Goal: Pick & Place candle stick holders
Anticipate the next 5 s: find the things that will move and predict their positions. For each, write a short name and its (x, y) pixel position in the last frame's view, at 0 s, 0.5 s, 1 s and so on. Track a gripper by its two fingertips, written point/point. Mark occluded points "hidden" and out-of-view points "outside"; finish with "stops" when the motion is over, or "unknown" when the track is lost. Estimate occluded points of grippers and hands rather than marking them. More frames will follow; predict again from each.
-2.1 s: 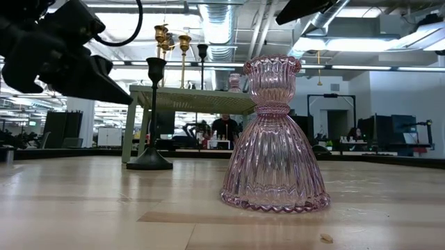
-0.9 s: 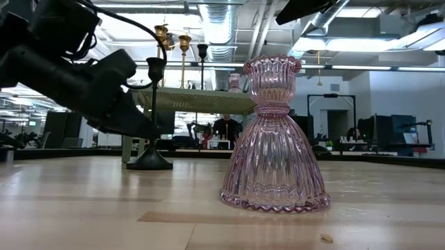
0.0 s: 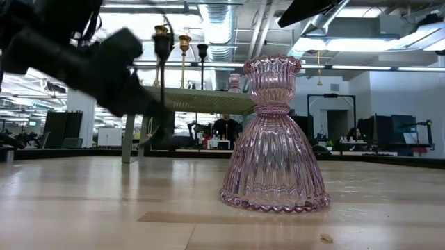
black metal candlestick holder: (162, 92) (180, 34) (188, 22) (188, 22) (192, 26) (201, 39) (209, 40) (209, 49) (209, 57) (210, 65) (212, 65)
robot's left gripper: (169, 118)/(169, 118) (187, 58)/(187, 57) (196, 41)/(196, 40) (196, 42)/(196, 41) (196, 43)/(196, 41) (176, 13)/(174, 9) (145, 5)/(144, 3) (142, 0)/(142, 0) stops
robot's right gripper: (279, 26)/(279, 26) (249, 2)/(249, 2) (222, 7)/(221, 10) (179, 4)/(182, 16) (179, 3)/(179, 4) (190, 18)/(190, 19) (203, 22)/(203, 22) (213, 35)/(213, 35) (207, 55)/(207, 55) (210, 57)/(210, 57) (209, 58)/(211, 60)

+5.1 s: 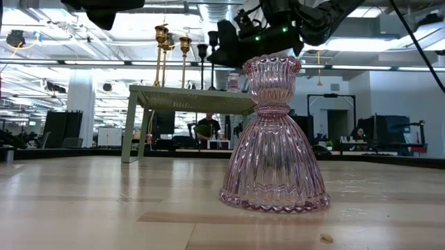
pink ribbed glass candlestick holder: (274, 135) (274, 135) (274, 135) (274, 135) (274, 135) (274, 135) (274, 135) (274, 135) (274, 135) (272, 135) (238, 132)
robot's right gripper: (208, 60)/(211, 62) (208, 56)/(217, 62) (222, 14)/(227, 25) (222, 4)/(225, 15) (225, 13)/(227, 20) (225, 11)/(226, 14) (257, 26)/(257, 26) (296, 3)/(296, 3) (279, 30)/(278, 32) (290, 70)/(273, 95) (282, 34)/(258, 87)

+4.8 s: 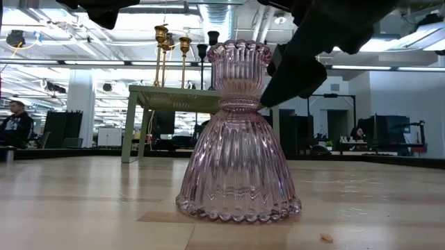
pink ribbed glass candlestick holder: (238, 132) (238, 132) (238, 132) (238, 132) (238, 132) (238, 132) (252, 133) (268, 138) (268, 140) (265, 140) (257, 140)
robot's left gripper: outside outside outside (73, 19)/(73, 18) (129, 43)/(129, 43) (209, 74)/(209, 73) (300, 128)/(300, 128) (296, 148)/(296, 148) (292, 136)/(292, 136) (210, 56)/(210, 56) (171, 65)/(171, 65)
robot's right gripper: (292, 64)/(267, 104) (260, 17)/(243, 74) (247, 25)/(235, 75) (230, 65)/(230, 66) (219, 91)/(219, 91) (245, 55)/(245, 55) (257, 49)/(257, 49) (271, 60)/(271, 60) (314, 61)/(314, 61) (305, 91)/(305, 91) (278, 109)/(279, 118)

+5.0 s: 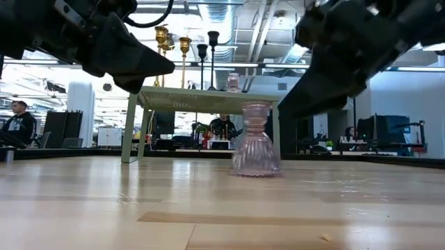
pink ribbed glass candlestick holder: (257, 140) (253, 140) (253, 140) (252, 125) (250, 87) (247, 59) (247, 67) (248, 74) (244, 78) stops
robot's left gripper: (171, 65)/(171, 65) (170, 68)/(170, 68) (170, 69)/(170, 69) (170, 70)/(170, 70) (169, 71)/(169, 71) (167, 75)/(167, 75) (167, 75)/(167, 75) (167, 77)/(167, 77) (166, 78)/(166, 78) (166, 79)/(166, 79) (162, 35)/(162, 35)
robot's right gripper: (278, 109)/(279, 118) (249, 124)/(257, 133) (236, 115)/(243, 125) (238, 116)/(242, 123) (228, 67)/(232, 78) (238, 39)/(242, 47) (238, 46)/(242, 53) (238, 61)/(243, 66) (237, 69)/(243, 75) (241, 49)/(248, 58) outside/(272, 2)

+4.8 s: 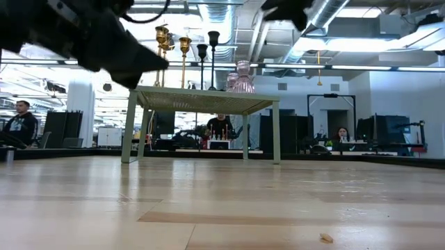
robot's left gripper: (166, 66)/(166, 66) outside outside outside outside outside outside outside stops
robot's right gripper: (260, 13)/(262, 23) outside outside outside outside outside outside outside outside outside (360, 28)/(360, 28)

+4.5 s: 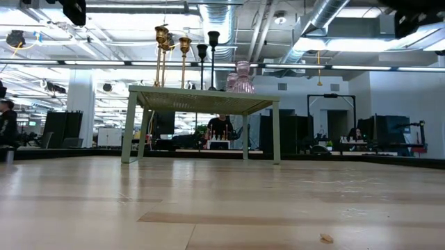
robot's left gripper: outside outside outside outside (113, 26)/(113, 26) (112, 42)/(112, 42) (113, 39)/(113, 39) (111, 54)/(111, 54) (112, 59)/(111, 59) stops
robot's right gripper: outside (361, 26)/(361, 26) (355, 50)/(355, 50) (355, 57)/(355, 57) stops

